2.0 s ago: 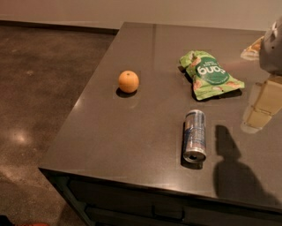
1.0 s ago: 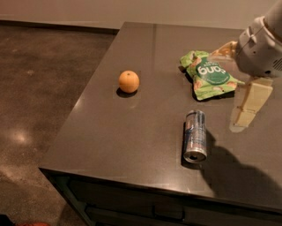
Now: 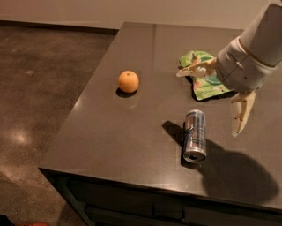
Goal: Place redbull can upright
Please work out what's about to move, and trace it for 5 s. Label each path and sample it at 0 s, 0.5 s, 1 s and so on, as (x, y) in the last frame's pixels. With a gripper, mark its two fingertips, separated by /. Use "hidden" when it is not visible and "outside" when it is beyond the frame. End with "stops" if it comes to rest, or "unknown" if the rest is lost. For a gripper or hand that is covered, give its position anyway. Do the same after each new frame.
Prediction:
silver and blue Red Bull can: (195, 136) (195, 136) (195, 136) (195, 136) (195, 136) (195, 136) (195, 136) (195, 136) (195, 136) (196, 135) (197, 129)
robot gripper: (177, 75)/(234, 136) (172, 80)/(235, 133) (170, 81)/(236, 131) (170, 87)/(241, 131) (169, 102)/(246, 136) (166, 117)/(246, 144) (162, 128)/(242, 150) (161, 132)/(241, 153) (166, 138)/(227, 155) (178, 142)/(211, 152) (180, 136)/(208, 146)

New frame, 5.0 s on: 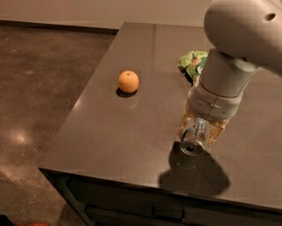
silver and blue Red Bull can: (197, 129) (201, 116) (202, 104) (201, 100) (200, 95) (199, 89) (204, 89) (210, 93) (214, 94) (216, 94) (215, 92)
robot gripper: (180, 136)/(208, 146) (181, 118)/(206, 137) (180, 102)/(200, 126) (179, 95)/(194, 121) (179, 87)/(190, 114) (180, 77)/(187, 105) (188, 73)/(190, 102) (197, 77)/(194, 102) (203, 77)/(197, 101) (207, 76)/(198, 100) (207, 73)/(197, 98)

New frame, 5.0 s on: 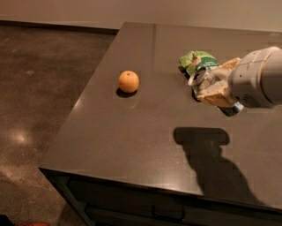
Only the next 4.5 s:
silver and blue Red Bull can: (215, 92) (209, 87) (206, 87) (205, 88) (206, 89) (206, 91) (207, 94) (205, 96) stops
robot gripper: (207, 73)/(197, 98) (202, 72)/(193, 87) (202, 72)/(193, 84) (204, 73)/(193, 83) (206, 75)/(195, 83) (208, 78)/(196, 86) (210, 82)/(197, 90) (209, 84)/(197, 93) (208, 86)/(196, 94) (211, 83)/(195, 94)

